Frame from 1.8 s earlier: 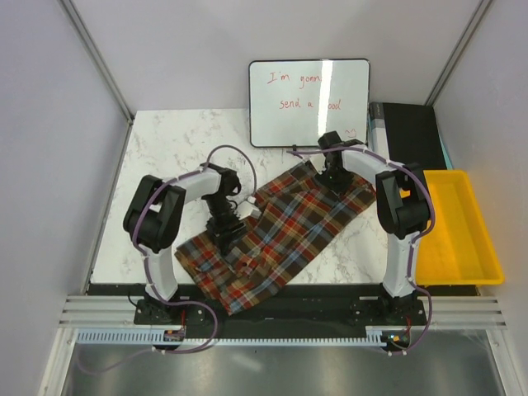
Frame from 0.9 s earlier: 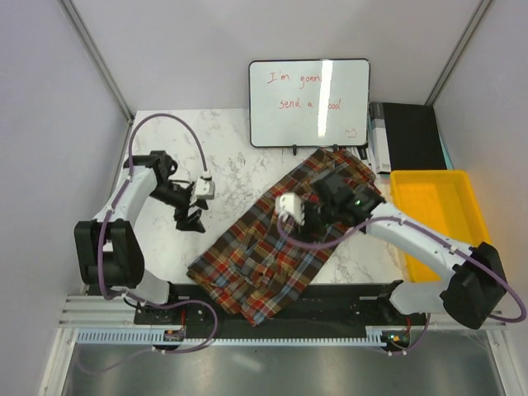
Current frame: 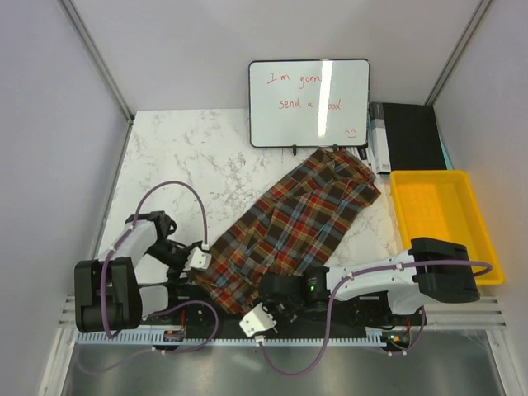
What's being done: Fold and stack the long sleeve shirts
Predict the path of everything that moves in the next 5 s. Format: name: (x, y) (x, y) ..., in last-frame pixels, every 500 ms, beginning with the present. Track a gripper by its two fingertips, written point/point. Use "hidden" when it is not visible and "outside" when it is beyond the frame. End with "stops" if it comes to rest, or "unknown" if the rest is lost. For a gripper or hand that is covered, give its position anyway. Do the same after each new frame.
plaid long sleeve shirt: (286, 230) (291, 226) (295, 222) (304, 218) (313, 214) (319, 212) (316, 215) (312, 218) (296, 231) (285, 236) (282, 229)
robot's left gripper: (202, 267)/(194, 289) (207, 277)/(207, 279) (220, 257)/(220, 257) (258, 225)/(258, 225) (286, 204)/(286, 204) (290, 184)/(284, 200) (284, 166)/(284, 182) (303, 188)/(303, 200) (274, 219)/(274, 226) (246, 217)/(249, 221) (249, 202)/(253, 204)
robot's right gripper: (274, 320)/(263, 305) (264, 303)/(264, 303) (261, 290)/(261, 290) (292, 257)/(292, 257) (318, 250)/(318, 250) (333, 253)/(335, 229) (337, 219)/(347, 199) (352, 242)/(362, 219) (348, 233)/(358, 216) (317, 210)/(320, 206) (301, 196)/(303, 194)

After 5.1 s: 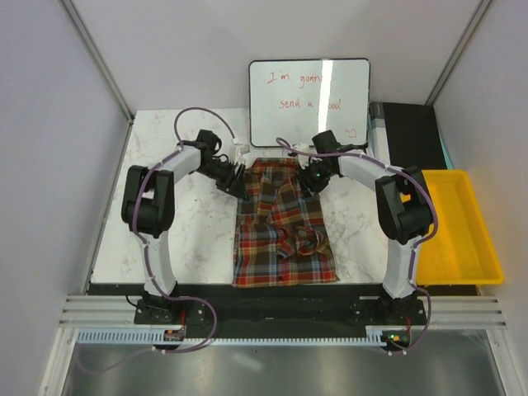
robot's left gripper: (244, 197)/(250, 200) (274, 245)/(274, 254) (301, 257)/(300, 263) (293, 188)/(297, 202) (247, 213)/(255, 226) (242, 216)/(251, 224) (242, 221)/(250, 228) (244, 223)/(249, 228) (245, 224)/(245, 224) (236, 218)/(236, 218) (237, 219)/(237, 219)
robot's right gripper: (303, 197)/(308, 192) (338, 197)/(345, 193) (351, 206)/(358, 203) (348, 210)/(354, 207) (313, 222)/(326, 212) (305, 224)/(318, 215) (301, 231)/(314, 221) (308, 229)/(317, 222) (310, 222)/(310, 222) stops

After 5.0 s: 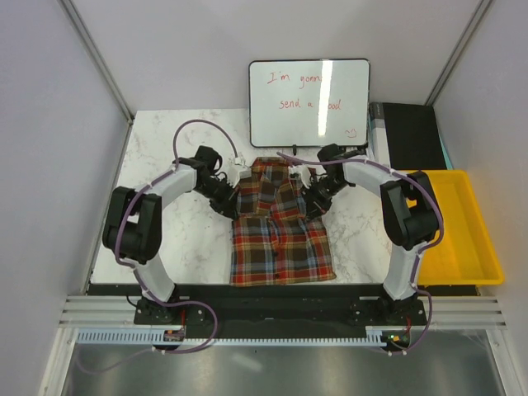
plaid long sleeve shirt: (280, 224) (280, 224) (280, 223) (280, 210) (278, 210) (278, 210) (278, 210) (278, 211) (276, 217) (272, 218) (271, 210)
robot's left gripper: (238, 218)/(238, 218) (227, 205)/(233, 211) (243, 232)/(246, 237) (237, 210)/(243, 217) (237, 268)/(236, 283) (240, 263)/(239, 275) (240, 254)/(239, 272) (242, 264)/(240, 276) (239, 273)/(239, 273) (228, 236)/(228, 236) (233, 207)/(233, 207)
robot's right gripper: (307, 220)/(307, 220) (315, 209)/(320, 202) (308, 228)/(309, 225) (309, 213)/(314, 207) (327, 261)/(325, 251) (320, 264)/(318, 254) (327, 261)/(324, 249) (321, 262)/(320, 258) (325, 258)/(325, 258) (315, 217)/(315, 217) (302, 200)/(302, 200)

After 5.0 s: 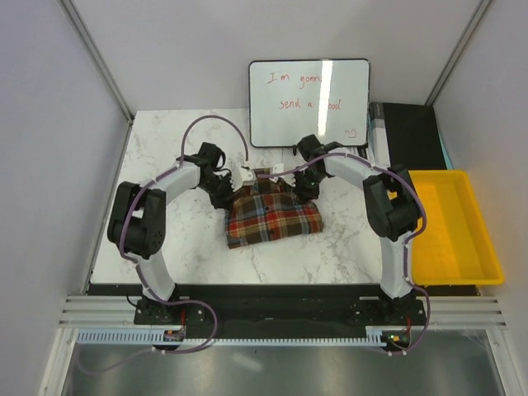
plaid long sleeve shirt: (271, 210) (266, 246) (266, 251) (266, 252) (266, 252) (269, 246) (268, 238) (267, 234) (266, 232) (267, 230) (268, 224)
robot's left gripper: (233, 209)/(233, 209) (225, 235)/(226, 241) (259, 229)/(256, 244) (271, 231)/(269, 244) (269, 241)/(269, 244) (274, 227)/(274, 227) (271, 205)/(271, 205) (269, 198)/(270, 201) (235, 178)/(240, 190) (232, 190)/(238, 198) (237, 197)/(237, 197)
robot's right gripper: (302, 202)/(302, 202) (307, 249)/(306, 240) (287, 206)/(290, 202) (272, 205)/(274, 202) (272, 212)/(273, 211) (272, 212)/(273, 212) (272, 215)/(273, 215) (273, 210)/(275, 208) (294, 184)/(300, 177) (303, 207)/(307, 203) (305, 204)/(305, 204)

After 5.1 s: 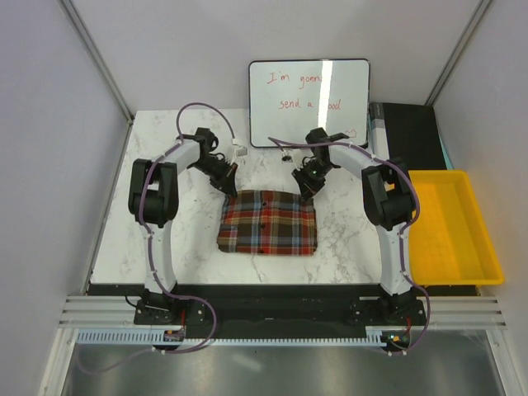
robot's left gripper: (236, 196)/(236, 196) (215, 154)/(228, 165) (256, 197)/(262, 191) (258, 200)/(266, 187) (248, 217)/(252, 210) (246, 237)/(252, 223) (233, 196)/(242, 204) (223, 234)/(226, 248) (219, 228)/(223, 246) (210, 182)/(225, 187) (220, 202)/(233, 197)
robot's right gripper: (304, 201)/(304, 201) (302, 163)/(317, 155) (266, 174)/(275, 188) (271, 182)/(279, 196) (278, 204)/(286, 212) (285, 225)/(295, 237) (303, 217)/(316, 221) (317, 220)/(329, 221) (316, 226)/(331, 226) (311, 195)/(329, 198) (301, 191)/(314, 197)

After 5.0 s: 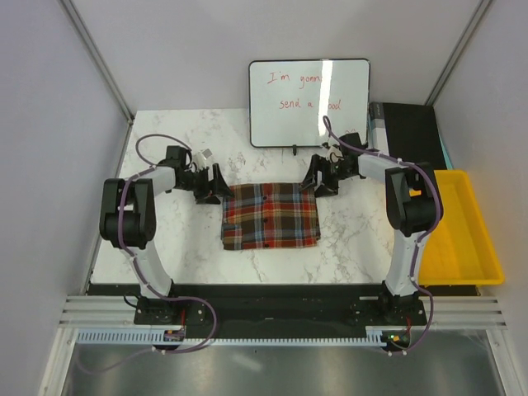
plaid long sleeve shirt: (270, 216) (268, 211) (263, 198) (265, 221) (269, 243) (269, 243) (269, 248) (268, 247) (270, 240) (287, 204) (289, 204)
robot's left gripper: (221, 202)/(234, 197) (234, 202)/(237, 200) (234, 165)/(234, 165) (231, 235)/(231, 235) (231, 249)/(226, 273) (253, 200)/(247, 221) (270, 247)/(263, 260) (262, 205)/(269, 224) (227, 194)/(240, 203) (224, 208)/(236, 217) (262, 185)/(270, 193)
robot's right gripper: (299, 191)/(313, 197) (296, 198)/(299, 201) (294, 171)/(294, 171) (300, 231)/(300, 231) (320, 263)/(308, 247) (328, 252)/(319, 224) (315, 210)/(335, 196) (312, 233)/(326, 237) (304, 221)/(304, 221) (259, 176)/(269, 164) (324, 186)/(336, 183)

